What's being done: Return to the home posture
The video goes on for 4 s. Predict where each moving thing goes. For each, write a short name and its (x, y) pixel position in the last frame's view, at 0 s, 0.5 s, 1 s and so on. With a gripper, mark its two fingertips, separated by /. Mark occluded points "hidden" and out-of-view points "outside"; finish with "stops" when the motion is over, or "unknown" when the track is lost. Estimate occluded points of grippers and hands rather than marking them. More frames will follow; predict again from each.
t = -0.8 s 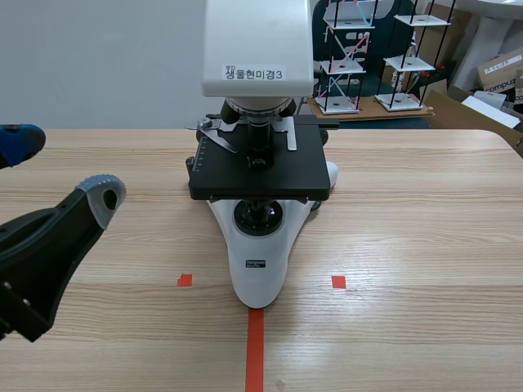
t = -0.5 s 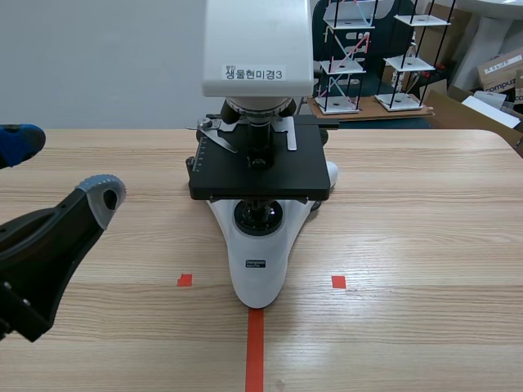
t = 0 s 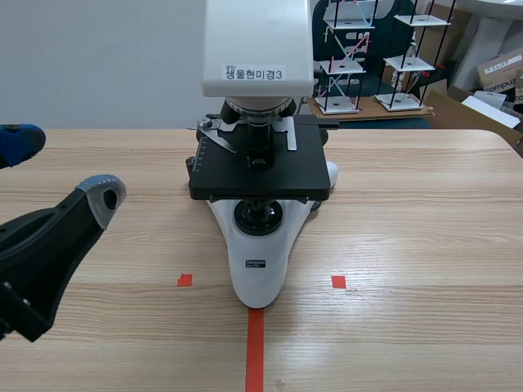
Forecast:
right gripper: outside outside outside (435, 179)/(513, 147) (445, 206)/(520, 173) (448, 207)/(521, 176) stops

